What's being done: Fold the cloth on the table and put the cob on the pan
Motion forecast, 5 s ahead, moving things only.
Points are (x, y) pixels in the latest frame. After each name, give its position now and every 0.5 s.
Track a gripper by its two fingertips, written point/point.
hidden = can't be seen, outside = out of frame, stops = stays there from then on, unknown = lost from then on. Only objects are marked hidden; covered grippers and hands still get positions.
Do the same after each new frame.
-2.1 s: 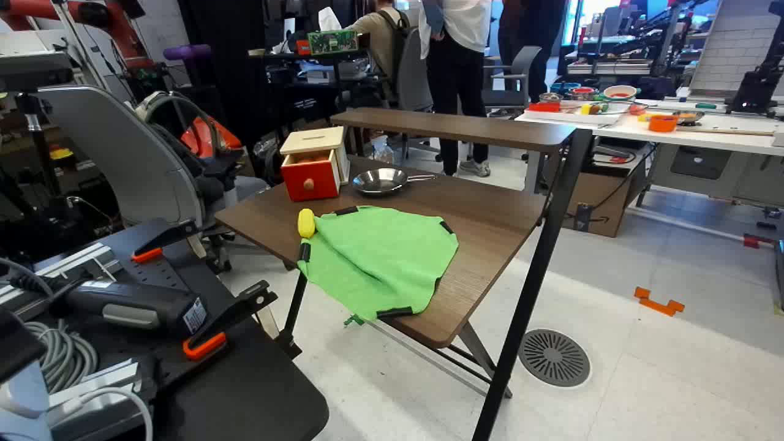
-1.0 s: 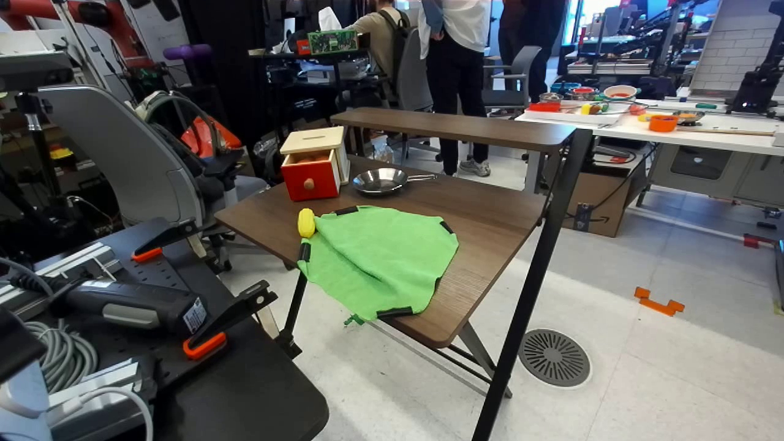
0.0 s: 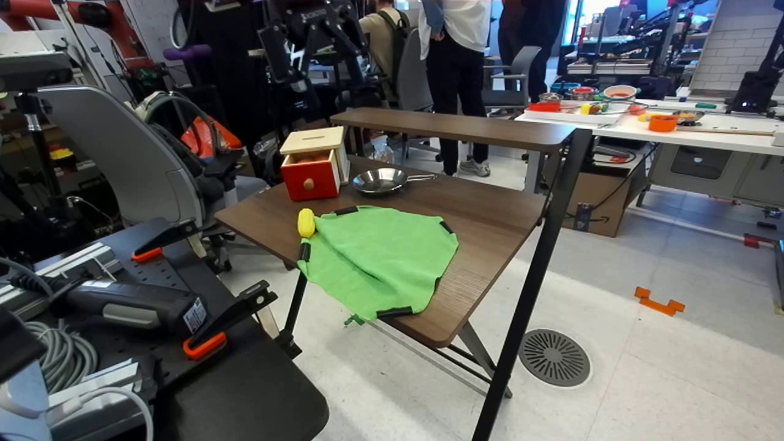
green cloth: (377, 260) (377, 260) (377, 260) (377, 260) (377, 260) (379, 259) (399, 254) (419, 248) (431, 244) (423, 245) (415, 246)
gripper: (317, 106)/(359, 85) (380, 151)/(427, 127) (406, 190)/(453, 172) (413, 212)/(458, 199) (417, 221)/(460, 211) (422, 233)/(454, 225) (437, 232)/(444, 230) (467, 224)/(468, 223) (474, 184)/(476, 183) (418, 201)/(420, 200) (385, 236)/(387, 236)

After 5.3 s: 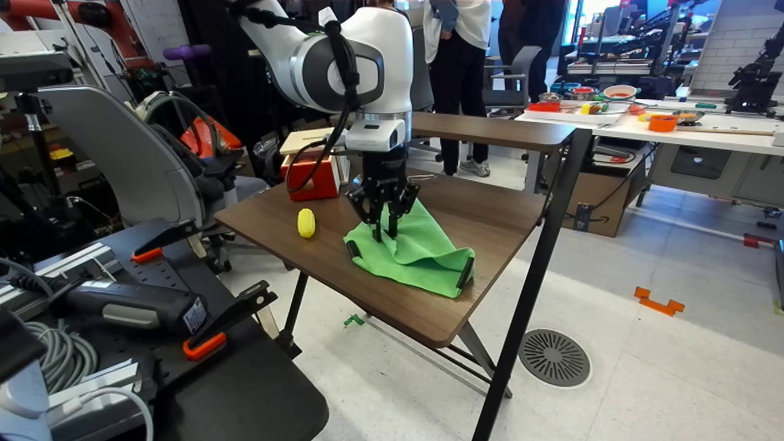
yellow corn cob: (306, 223) (306, 223) (306, 223) (306, 223) (306, 223) (306, 223) (310, 217) (334, 200) (358, 183) (381, 167) (383, 168)
gripper: (378, 239)/(391, 235) (371, 211)/(408, 201) (308, 180)/(352, 169) (262, 201)/(306, 190) (271, 224)/(315, 213) (285, 238)/(320, 230) (306, 225)/(321, 222) (326, 199)/(341, 195) (367, 176)/(381, 170) (377, 176)/(391, 171) (380, 176)/(392, 170)

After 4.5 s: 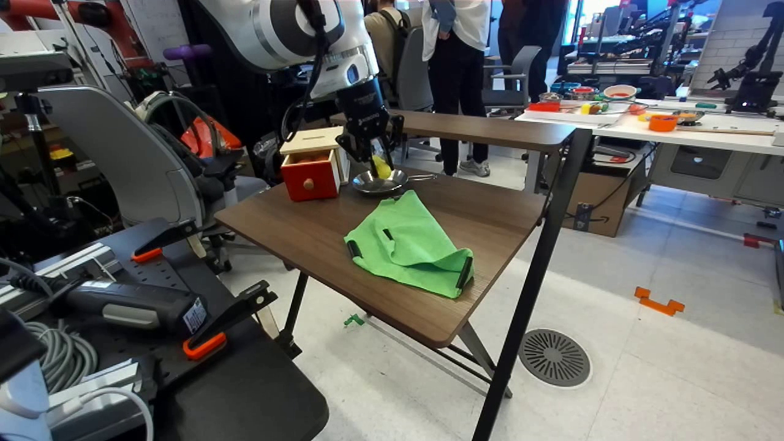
gripper: (377, 176)/(390, 170) (380, 176)/(392, 171) (381, 176)/(392, 171) (377, 182)/(395, 174) (371, 178)/(402, 166) (368, 170)/(402, 157) (336, 191)/(374, 179) (292, 246)/(338, 233) (296, 258)/(346, 242) (306, 250)/(355, 234) (319, 254)/(365, 238)

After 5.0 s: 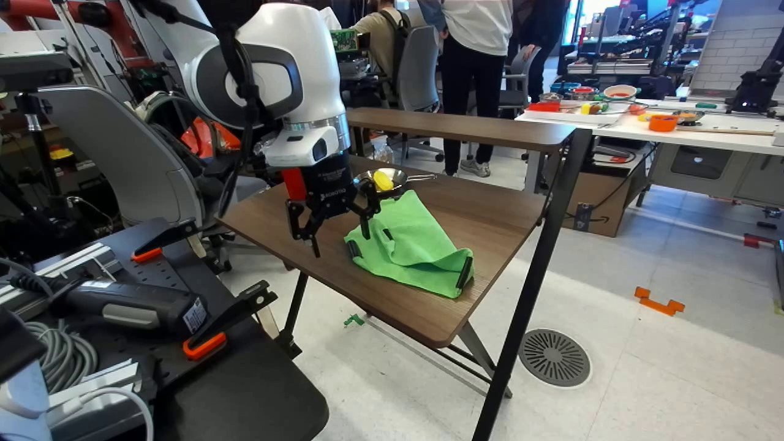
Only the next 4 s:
green cloth: (409, 246) (405, 247) (412, 250) (420, 252) stops
gripper: (319, 254)/(365, 238) (333, 260)/(358, 252) (347, 249)/(349, 248) (372, 214)/(374, 213) (393, 216)/(395, 216) (411, 239)/(412, 238) (418, 250)/(423, 249) (417, 227)/(447, 216) (383, 179)/(431, 158)

